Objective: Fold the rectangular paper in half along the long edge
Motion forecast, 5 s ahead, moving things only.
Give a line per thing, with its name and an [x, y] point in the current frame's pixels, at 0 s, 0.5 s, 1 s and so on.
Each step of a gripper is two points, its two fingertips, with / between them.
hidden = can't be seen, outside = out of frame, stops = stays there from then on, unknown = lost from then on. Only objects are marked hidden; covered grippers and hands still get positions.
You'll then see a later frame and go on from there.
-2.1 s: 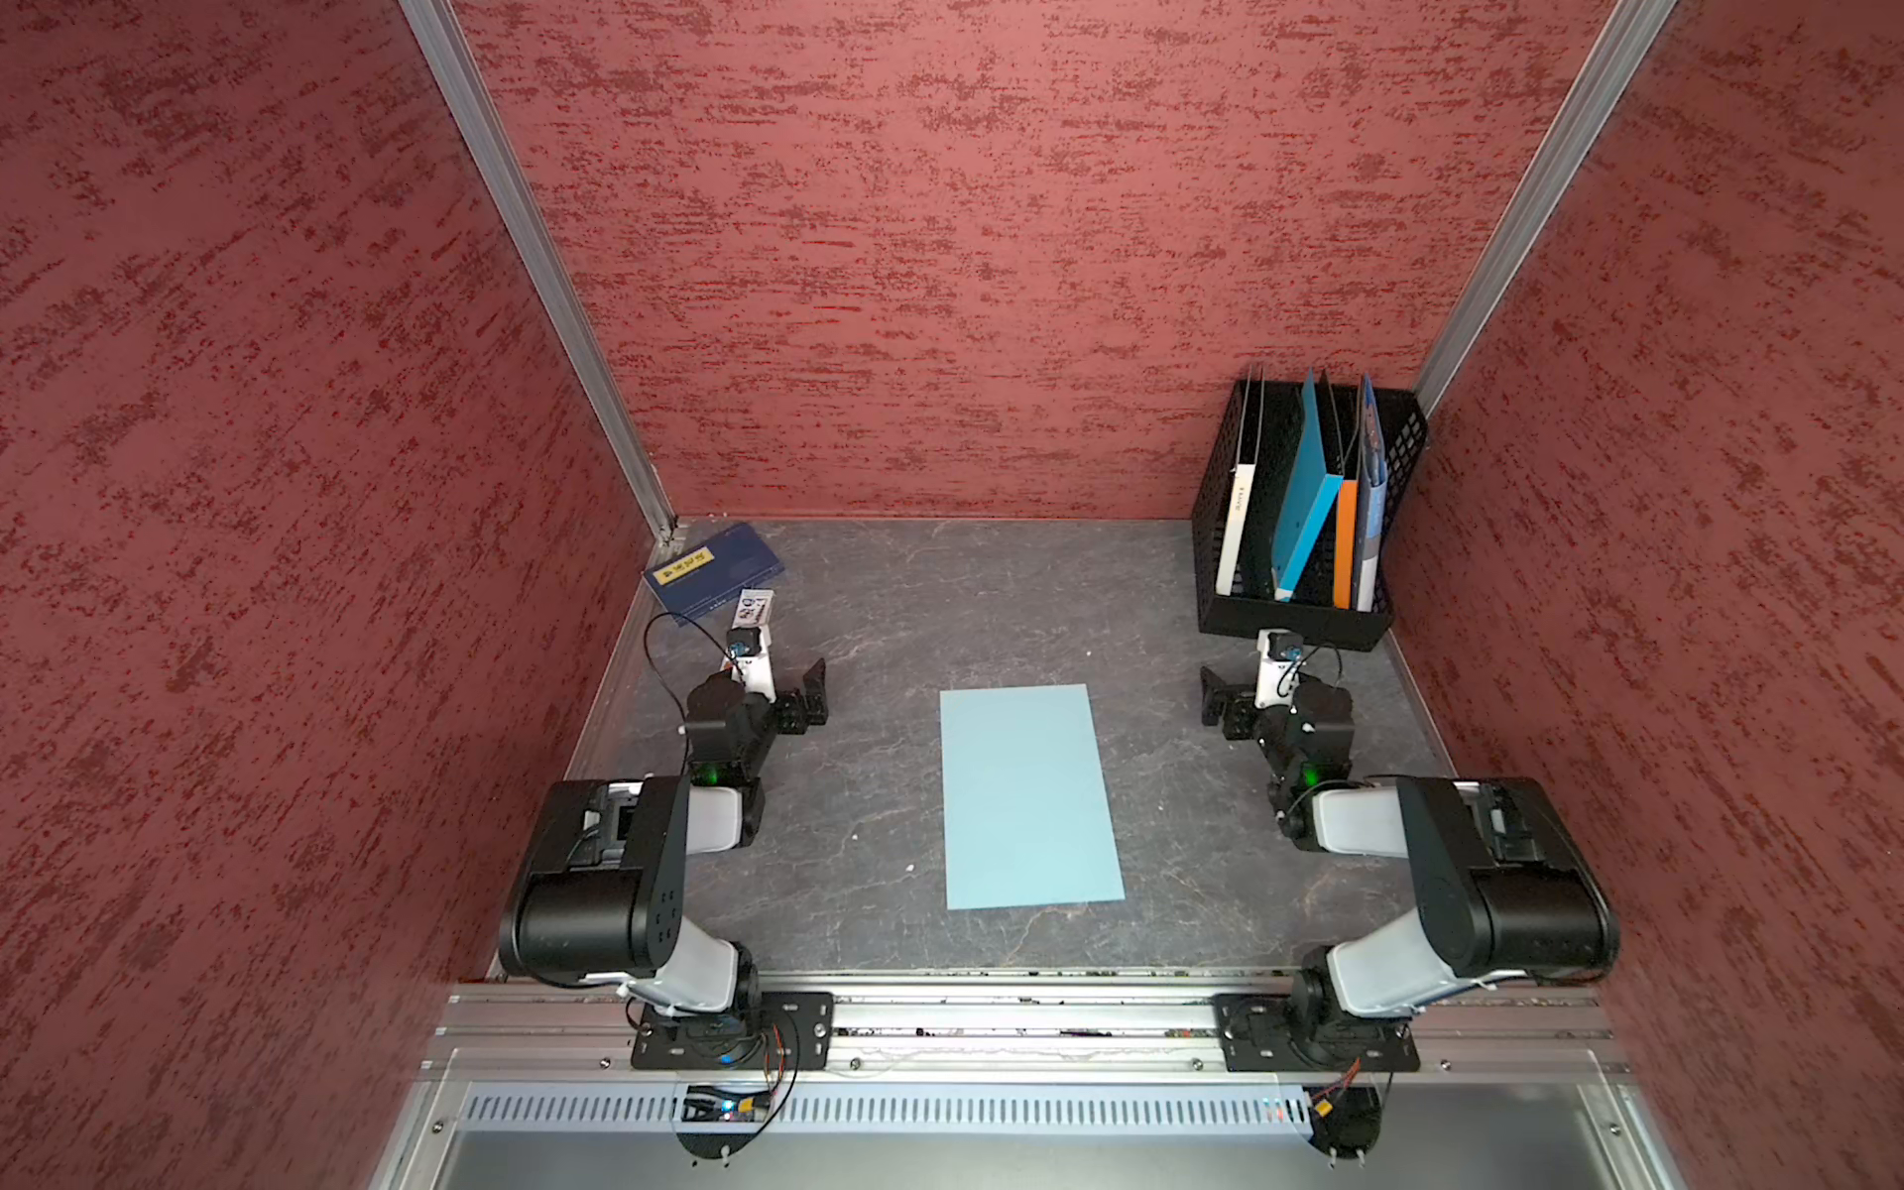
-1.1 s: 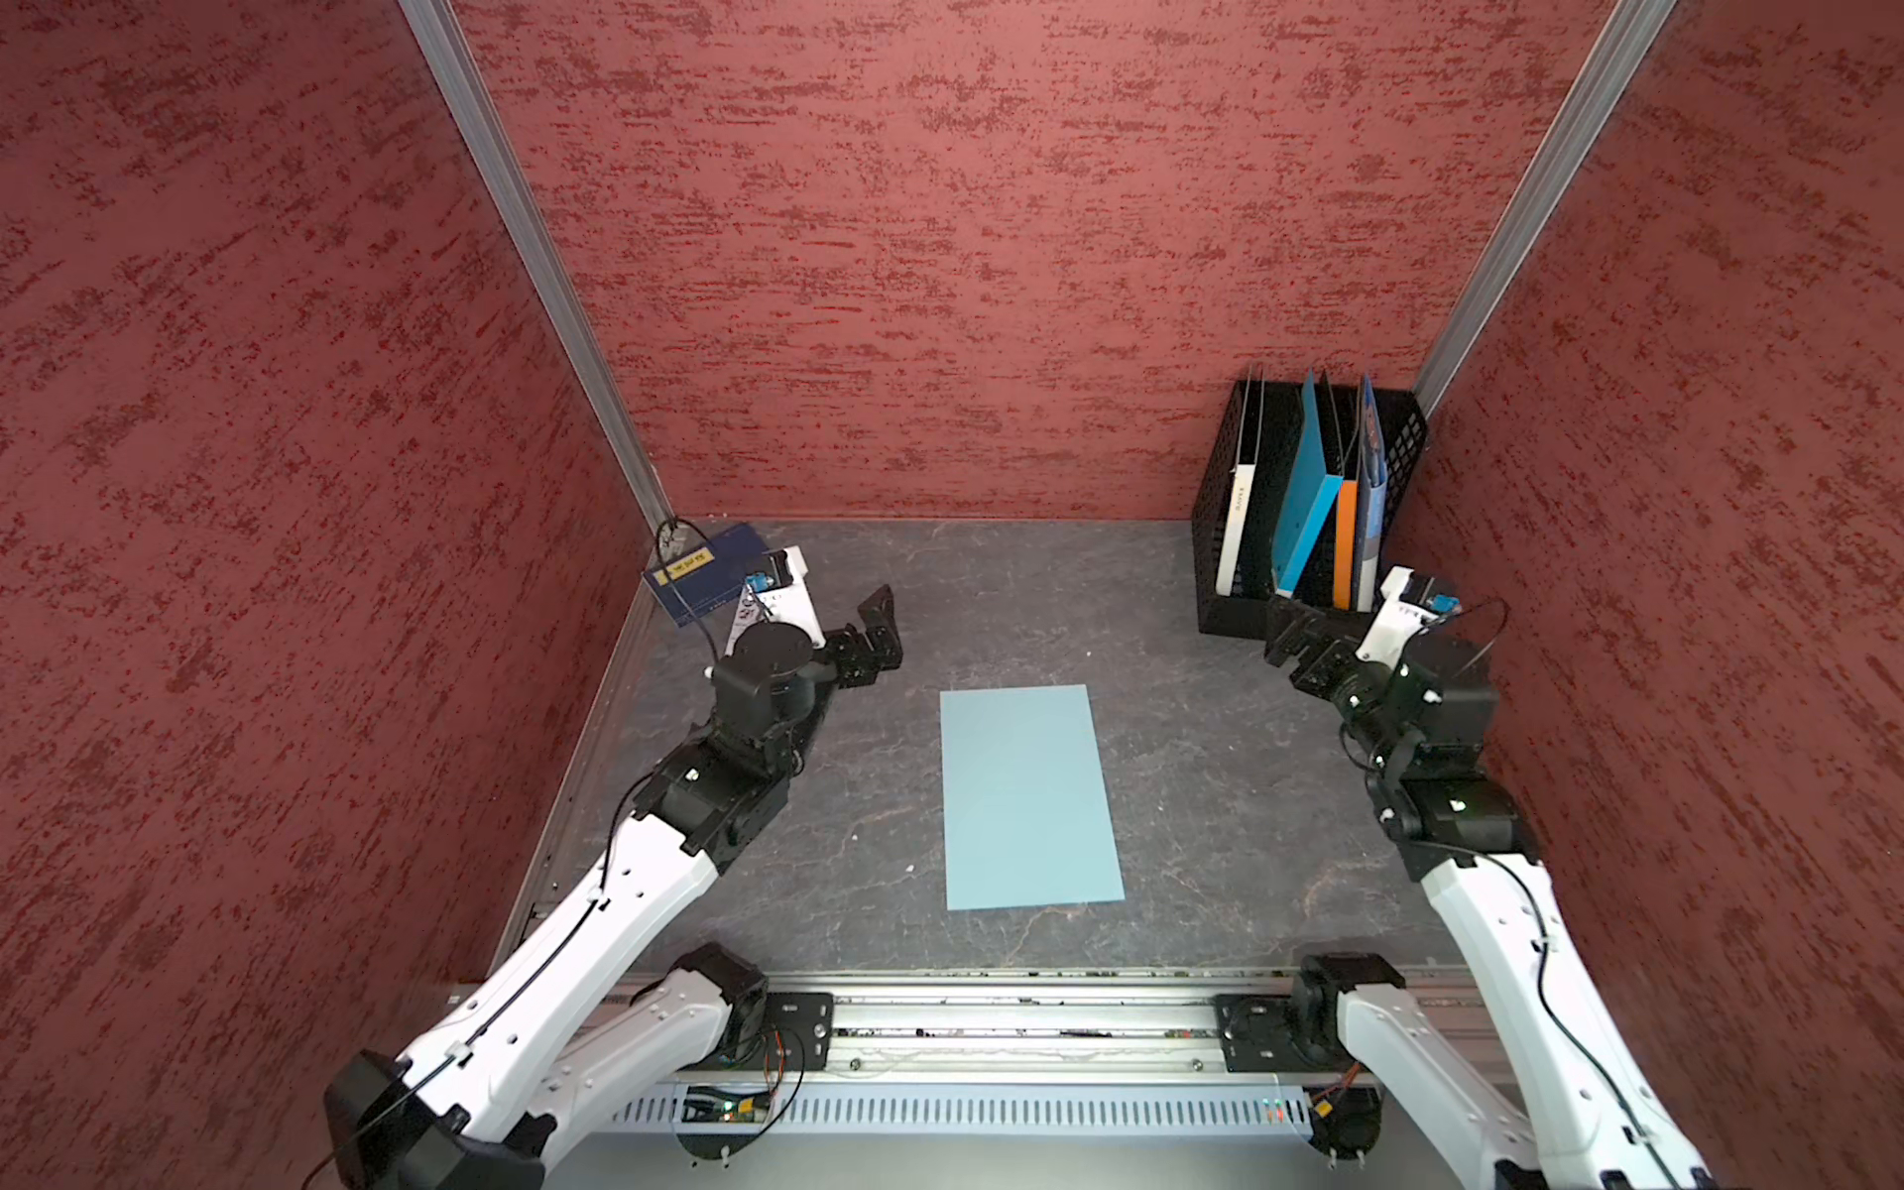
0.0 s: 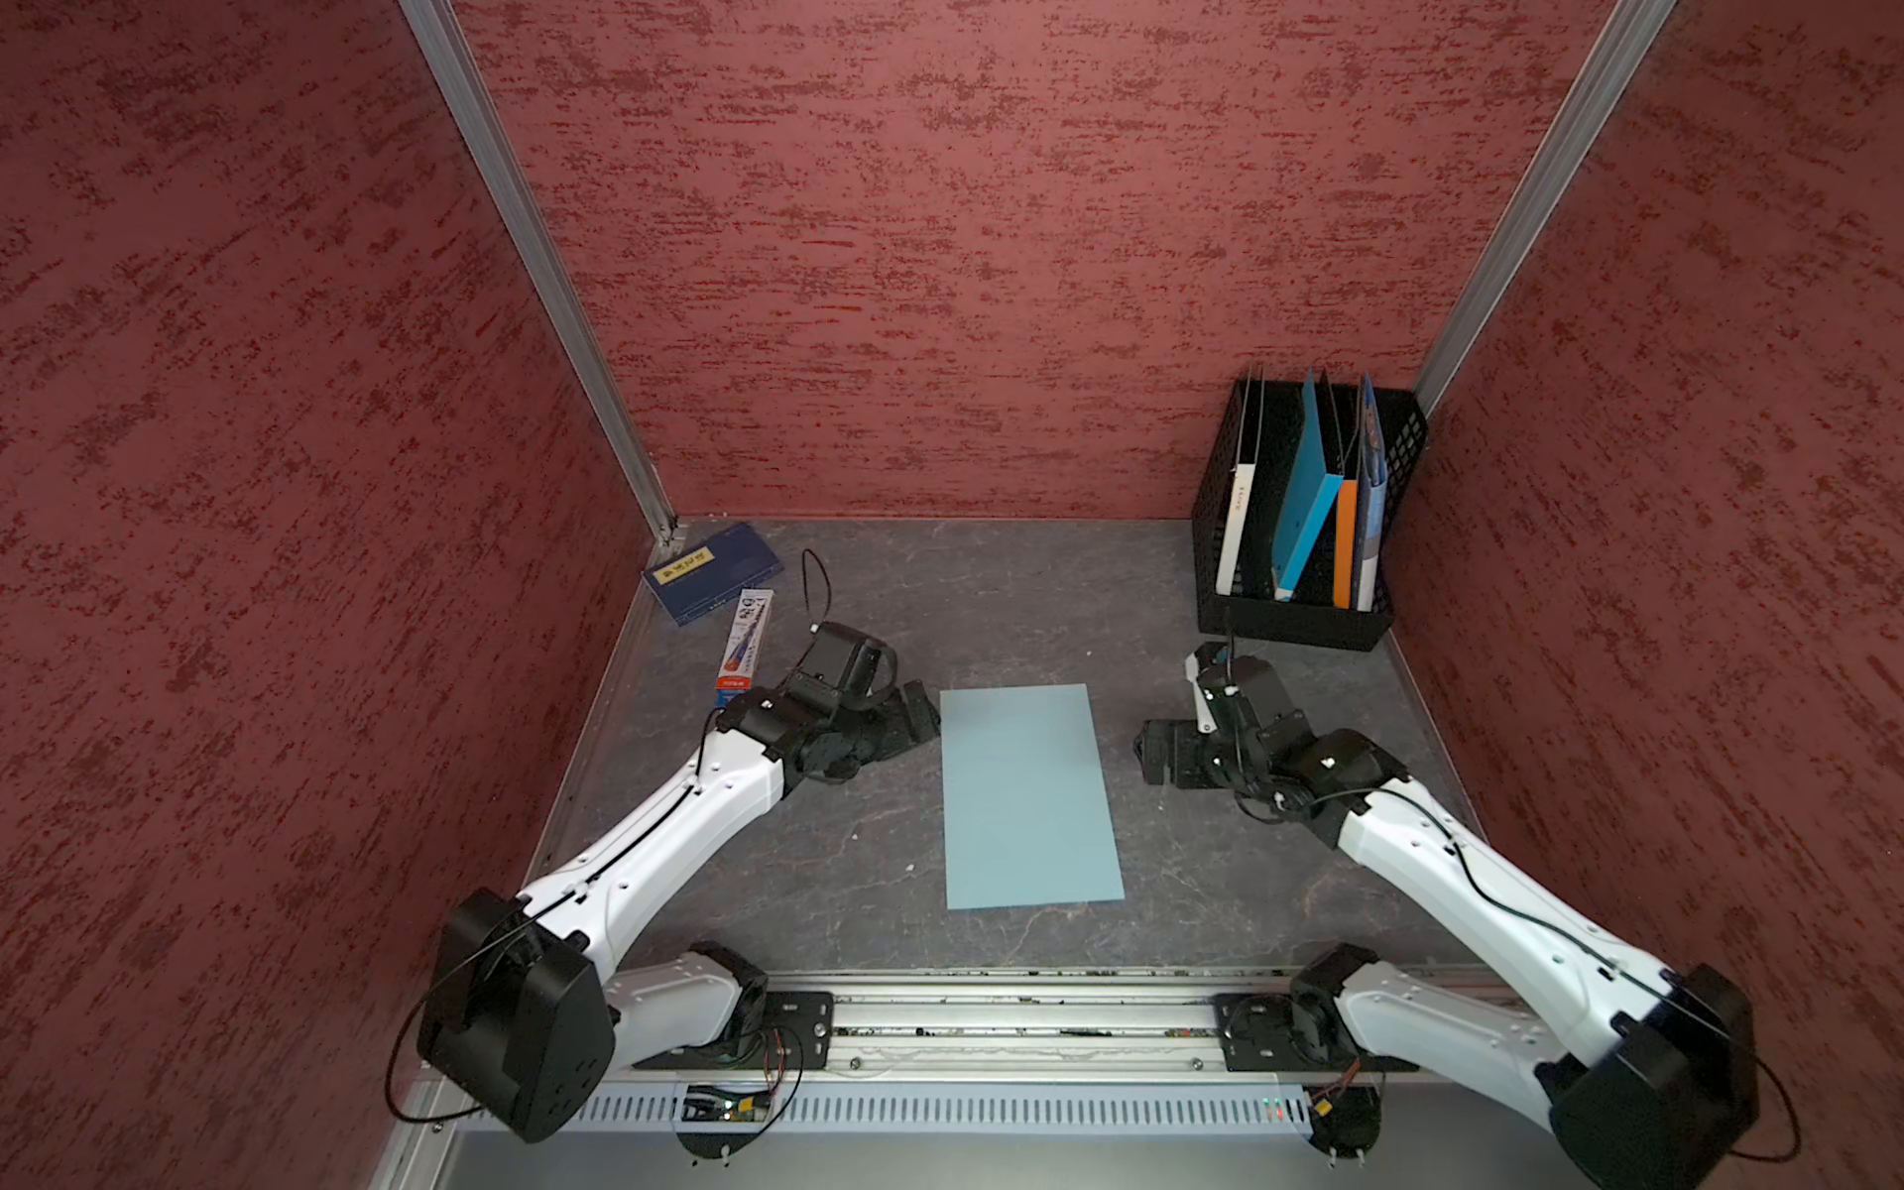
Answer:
robot's left gripper: [870, 749]/[937, 719] [894, 770]/[952, 741] [871, 738]/[937, 712] [920, 819]/[979, 785] [945, 826]/[946, 825] [928, 815]/[928, 815] [960, 796]/[960, 796] [967, 793]/[968, 792] stops
robot's right gripper: [1136, 747]/[1208, 746] [1068, 723]/[1128, 734] [1075, 724]/[1137, 737] [1083, 813]/[1149, 824] [1083, 818]/[1146, 826] [1073, 817]/[1135, 824] [1066, 798]/[1123, 810] [1083, 767]/[1139, 780] [1081, 773]/[1138, 788] [1069, 763]/[1122, 778] [1061, 760]/[1111, 774]

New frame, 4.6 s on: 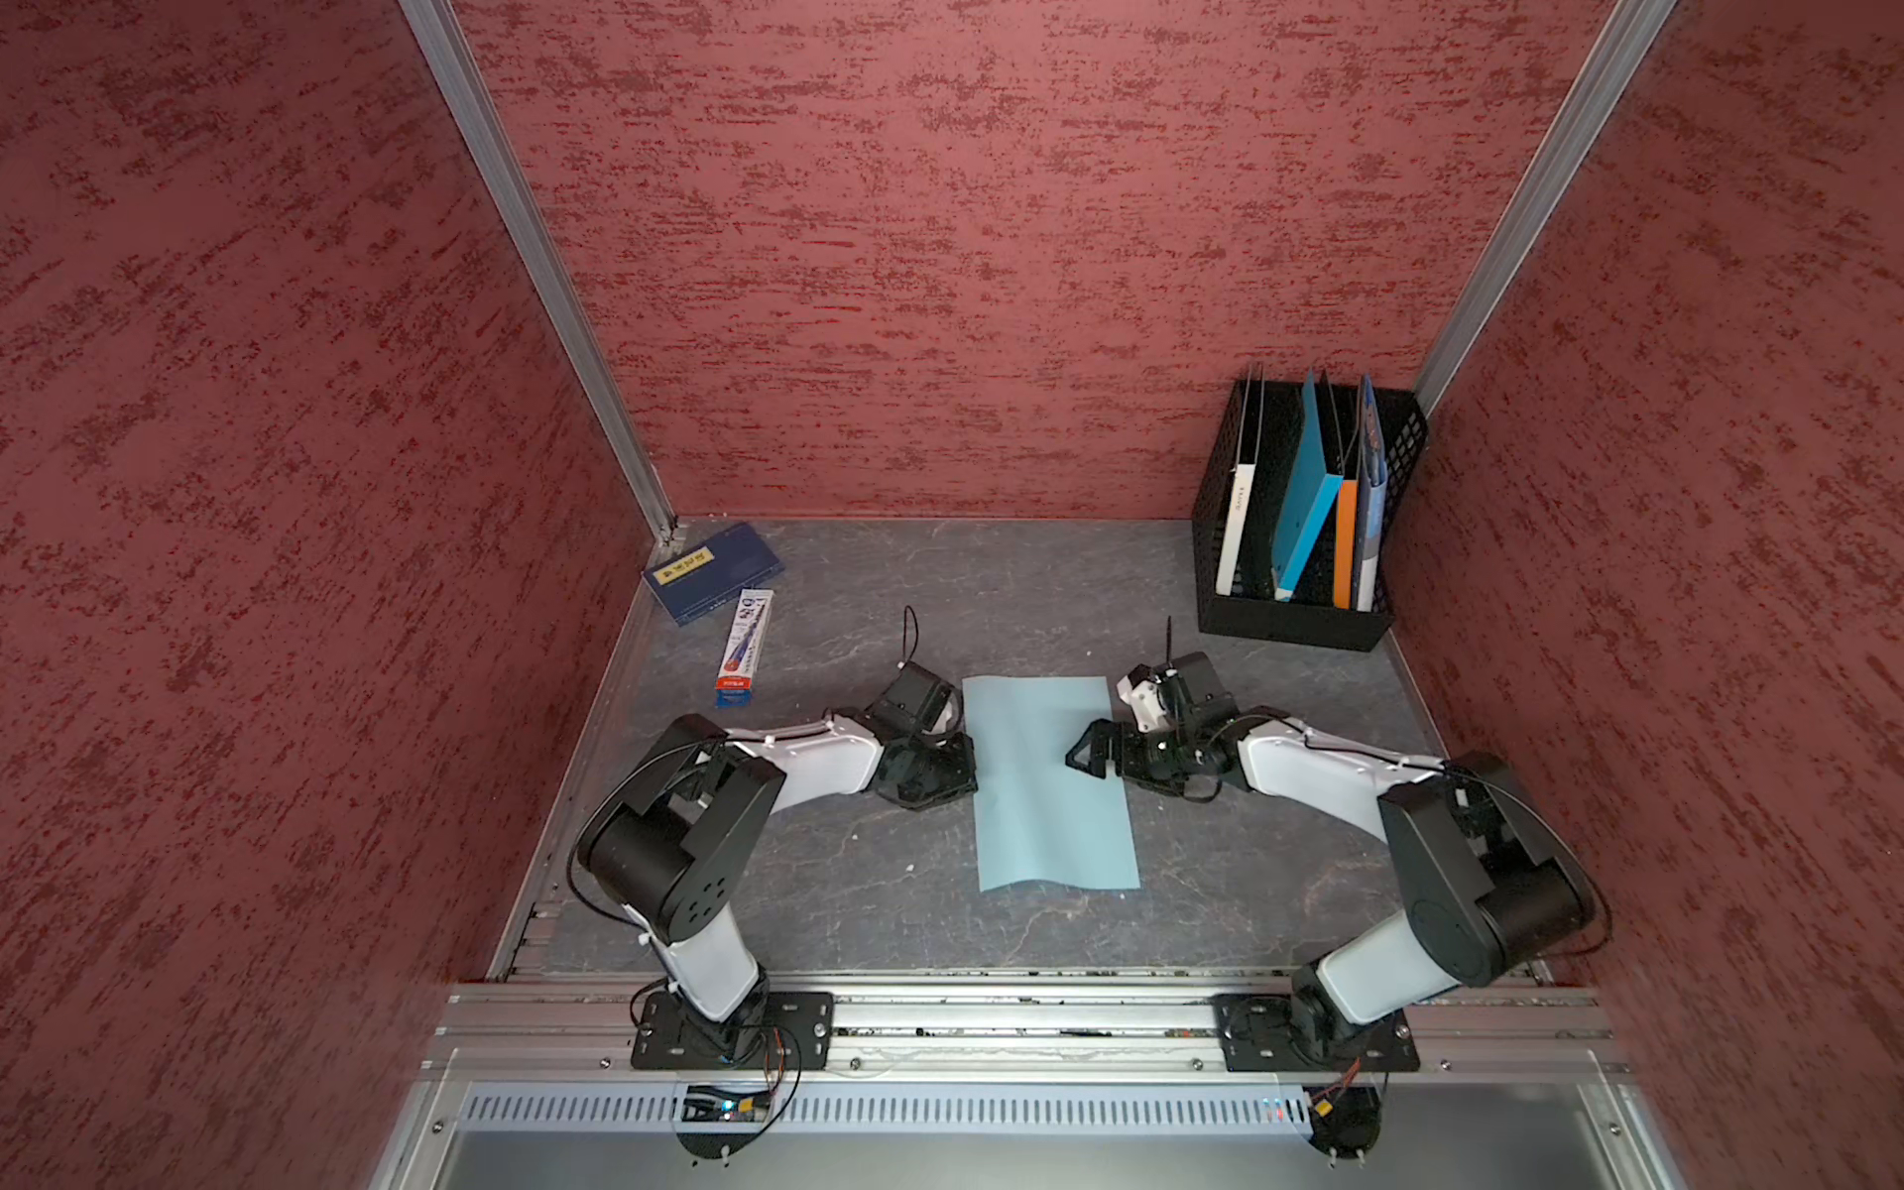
robot's left gripper: [974, 790]/[975, 790] [979, 788]/[979, 788] [983, 787]/[984, 786] [990, 788]/[991, 788] [1005, 795]/[1005, 795] [1014, 794]/[1015, 794] stops
robot's right gripper: [1068, 762]/[1120, 777] [1058, 759]/[1107, 773] [1048, 762]/[1096, 776] [1034, 762]/[1084, 775] [1022, 759]/[1074, 771] stops

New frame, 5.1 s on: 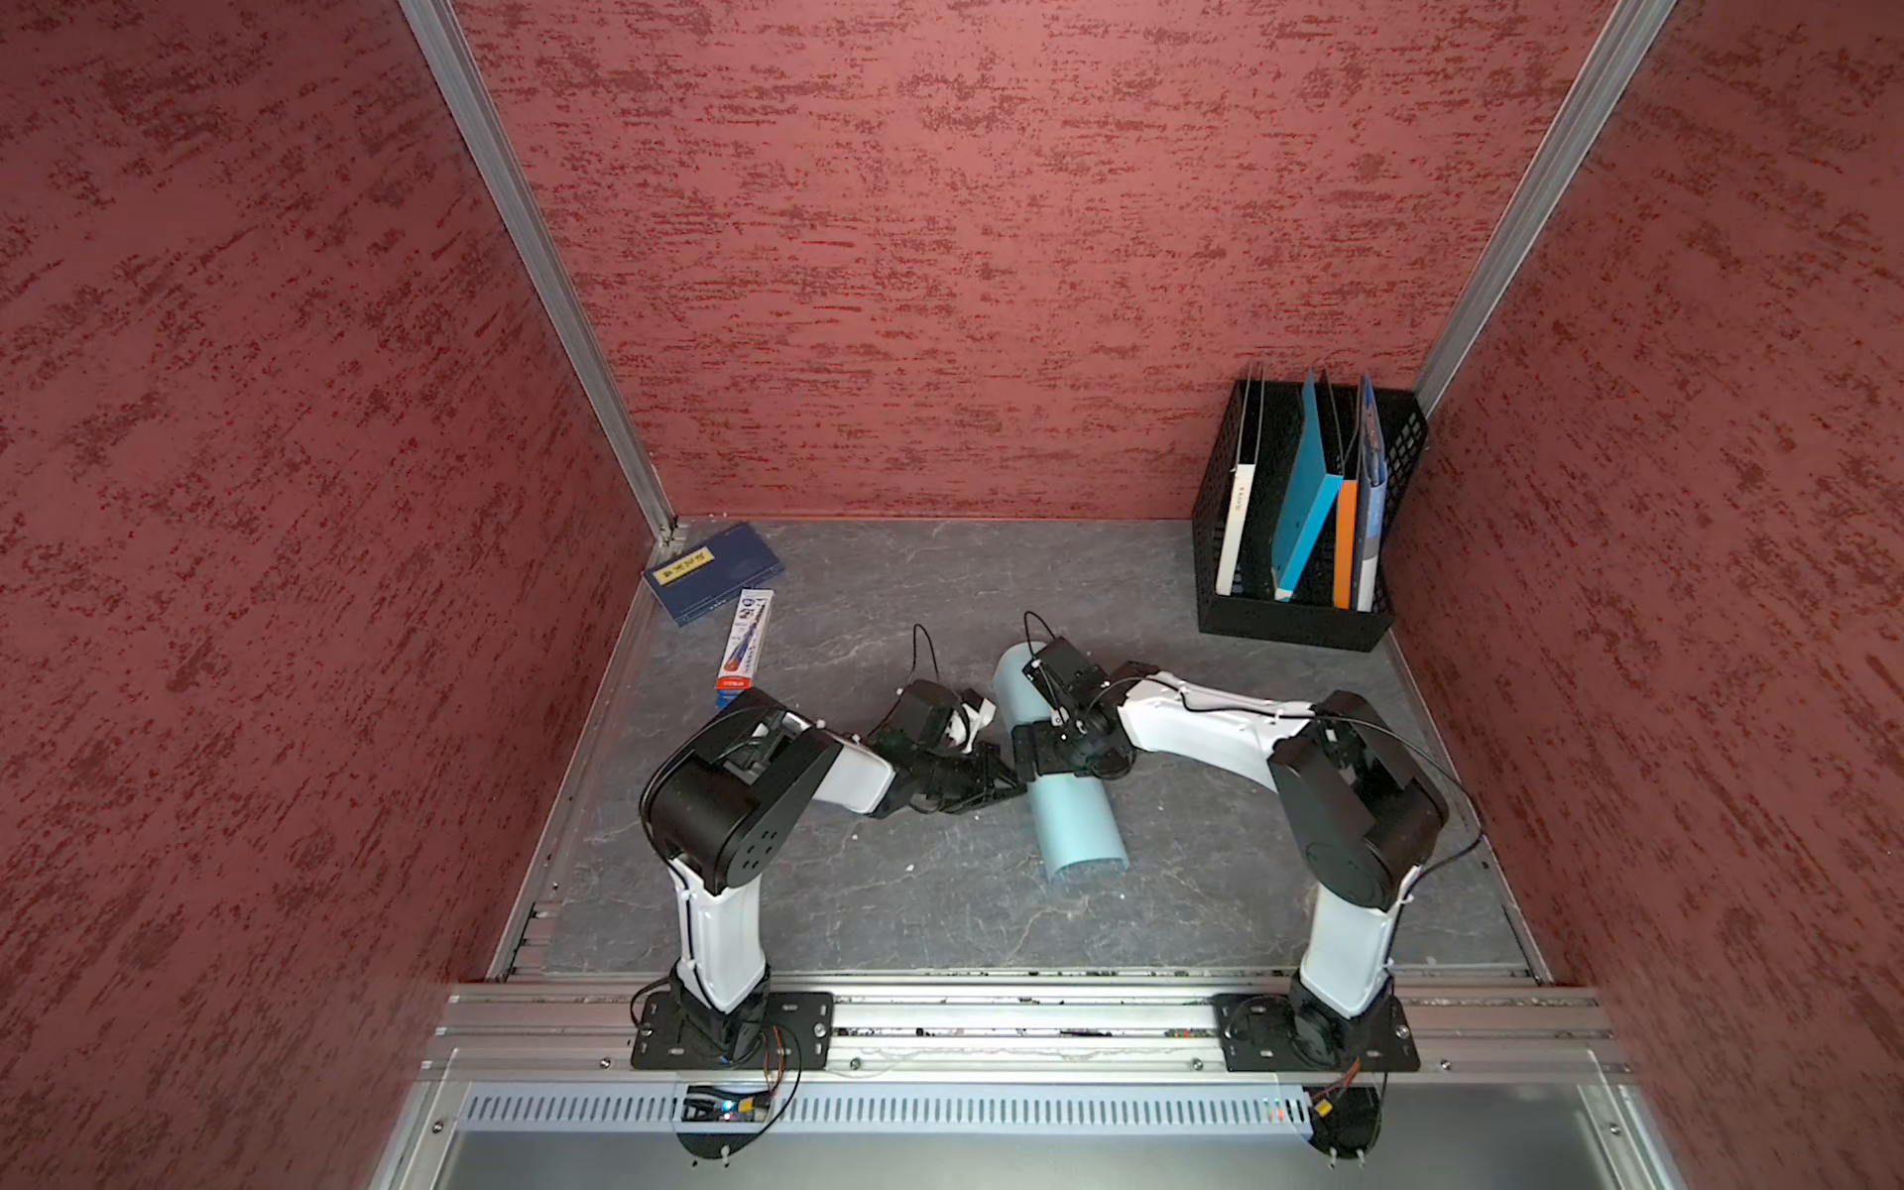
robot's left gripper: [1024, 790]/[1025, 790] [1024, 790]/[1025, 790] [1025, 790]/[1025, 790] [1024, 790]/[1025, 789] [1022, 790]/[1023, 790] [1022, 790]/[1023, 790] [1022, 790]/[1022, 790] [1013, 792]/[1014, 792] [1007, 793]/[1008, 793] [969, 708]/[969, 708] [943, 693]/[943, 692]
robot's right gripper: [1022, 771]/[1088, 767] [1028, 773]/[1088, 770] [1027, 777]/[1081, 777] [1046, 764]/[1097, 768] [1042, 764]/[1092, 771] [1029, 780]/[1082, 785] [1029, 779]/[1074, 784] [1030, 775]/[1069, 780] [1028, 761]/[1062, 768] [1022, 700]/[1047, 714] [1018, 685]/[1033, 699]

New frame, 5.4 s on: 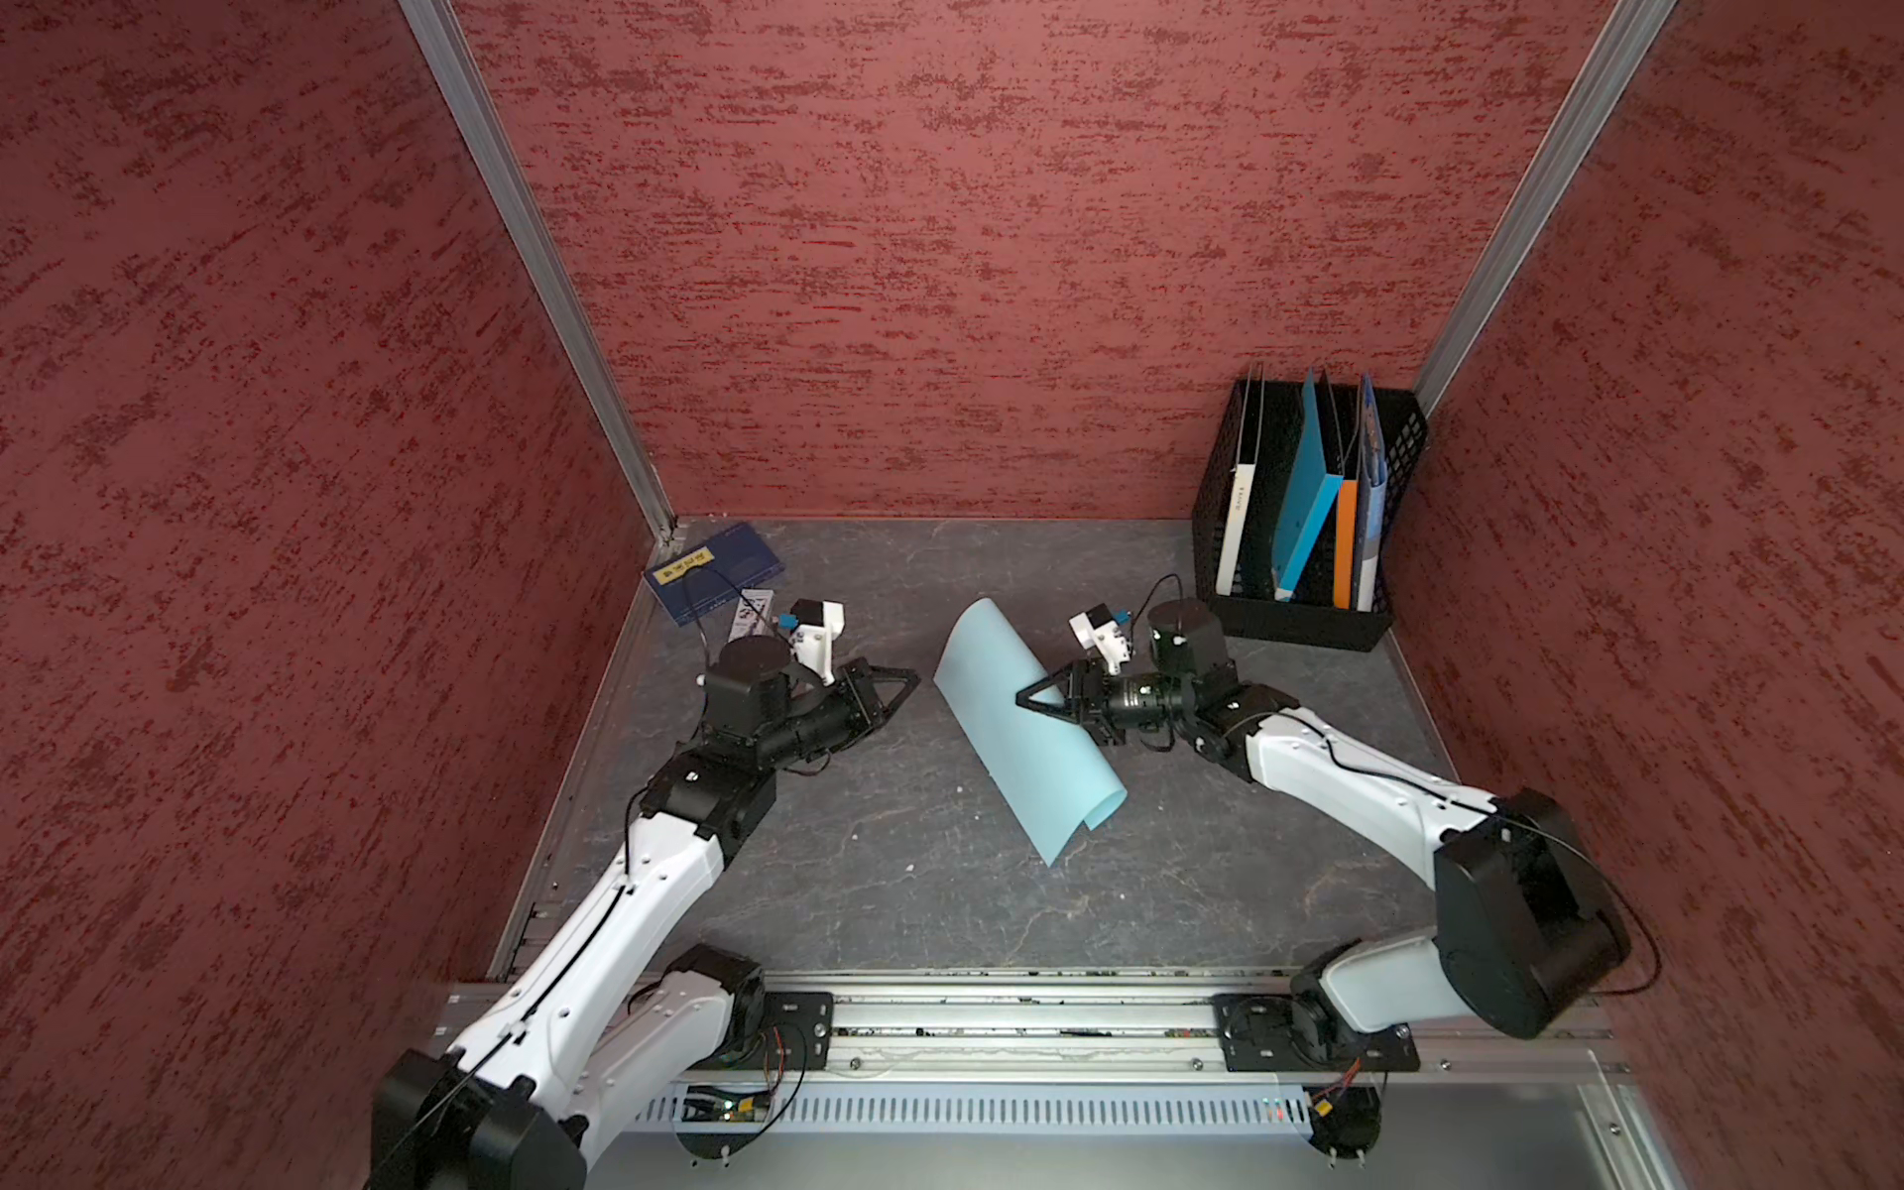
light blue paper sheet: [1029, 729] [1014, 678] [1006, 671] [1006, 678] [1009, 684] [1003, 708] [999, 713] [997, 720] [997, 721] [997, 718] [1003, 702]
robot's left gripper: [918, 678]/[918, 678] [882, 715]/[882, 714] [936, 703]/[937, 703] [953, 695]/[954, 694] [958, 680]/[958, 679] [958, 680]/[959, 680] [958, 683]/[958, 682] [959, 683]/[960, 682] [963, 679]/[963, 678] [957, 655]/[962, 651] [919, 633]/[934, 620]
robot's right gripper: [1019, 699]/[1032, 714] [1020, 647]/[1023, 663] [1019, 643]/[1019, 658] [1013, 647]/[1012, 662] [1013, 655]/[1015, 673] [1001, 674]/[1005, 691] [981, 675]/[987, 691] [971, 697]/[981, 712] [972, 699]/[976, 713] [972, 692]/[974, 706] [984, 671]/[984, 685]

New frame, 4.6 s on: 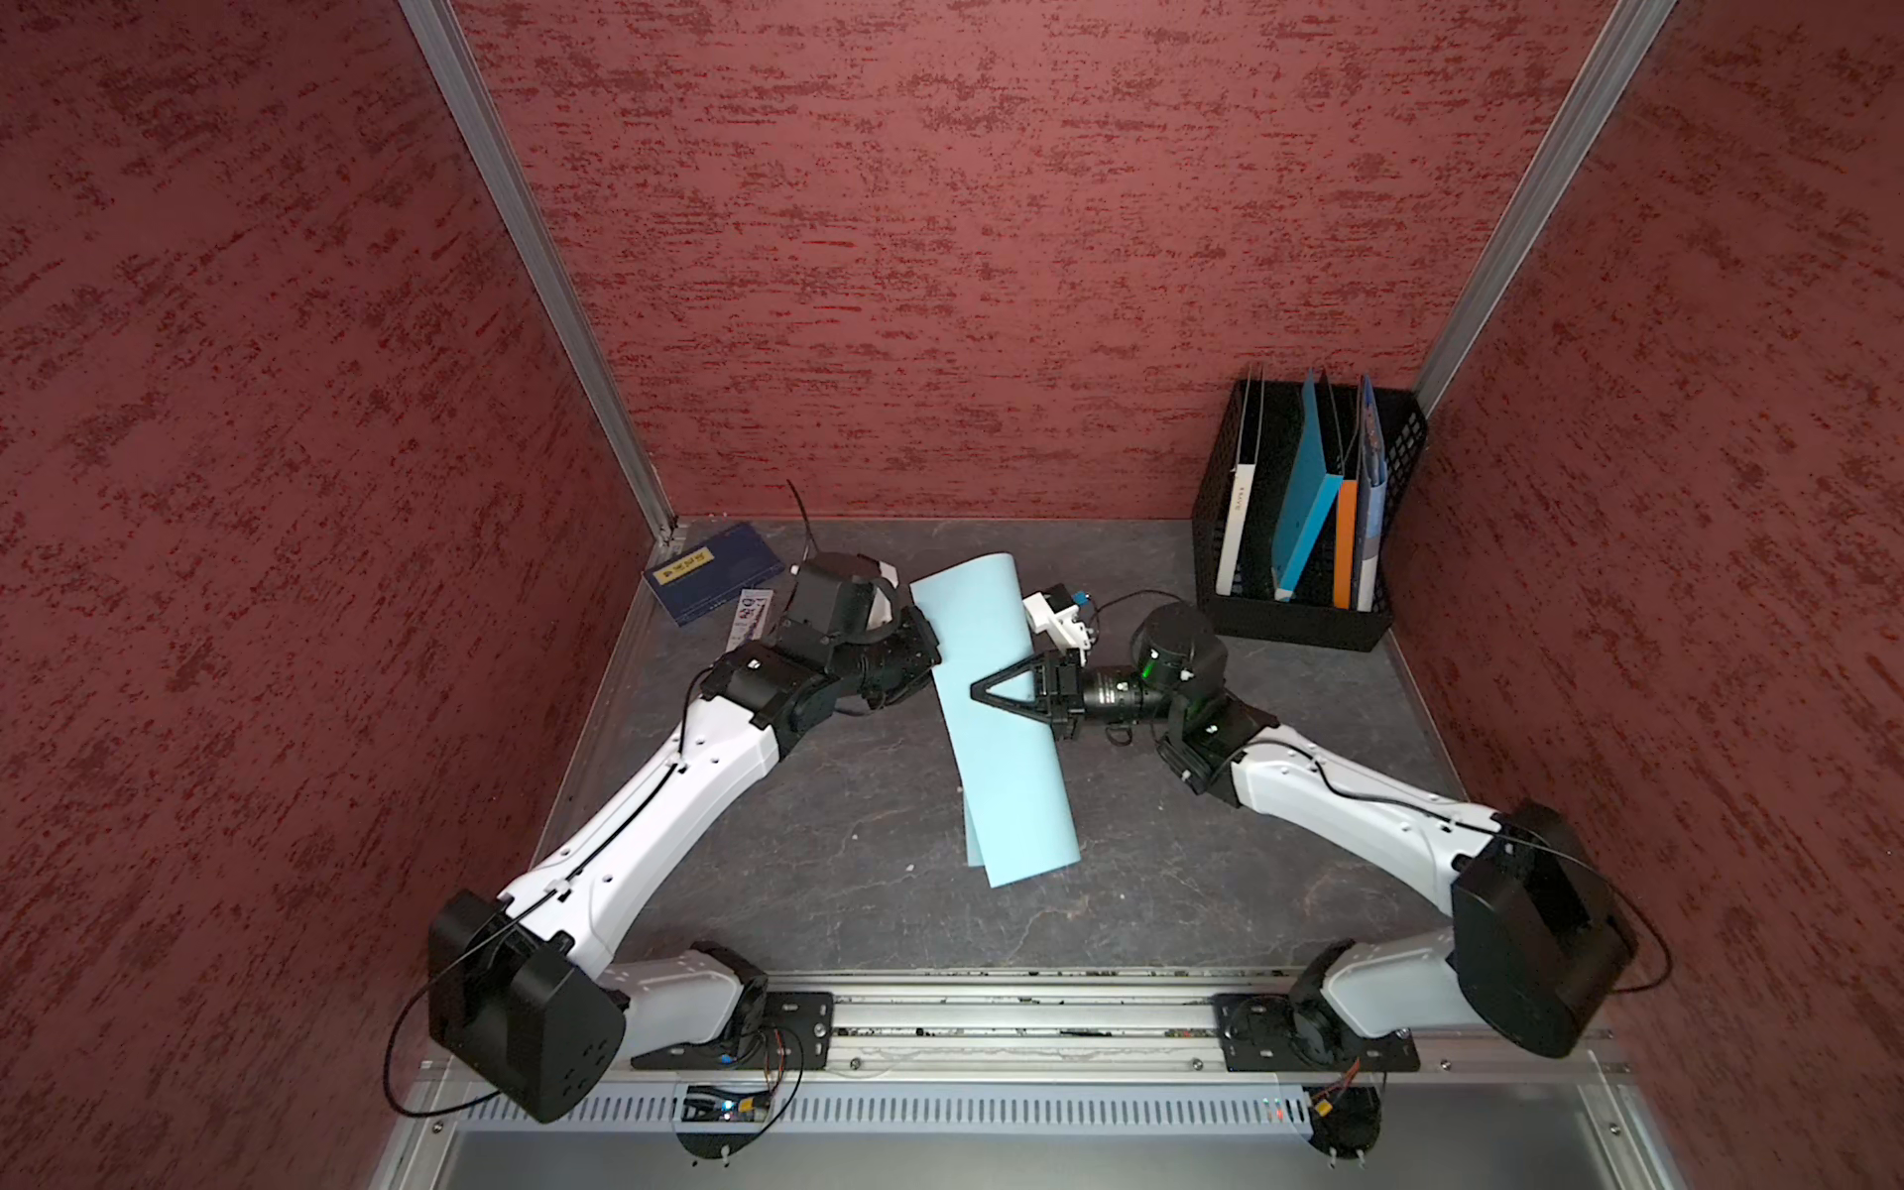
light blue paper sheet: [997, 717] [1005, 693] [1014, 646] [1014, 649] stops
robot's left gripper: [952, 654]/[960, 647] [913, 628]/[920, 622] [929, 592]/[931, 588] [947, 595]/[950, 589] [957, 595]/[958, 593] stops
robot's right gripper: [973, 691]/[975, 704] [989, 656]/[987, 670] [1001, 614]/[995, 629] [1001, 616]/[997, 631] [1000, 623]/[997, 638] [1002, 636]/[999, 651] [1006, 640]/[1002, 656] [999, 650]/[995, 665] [996, 650]/[993, 662] stops

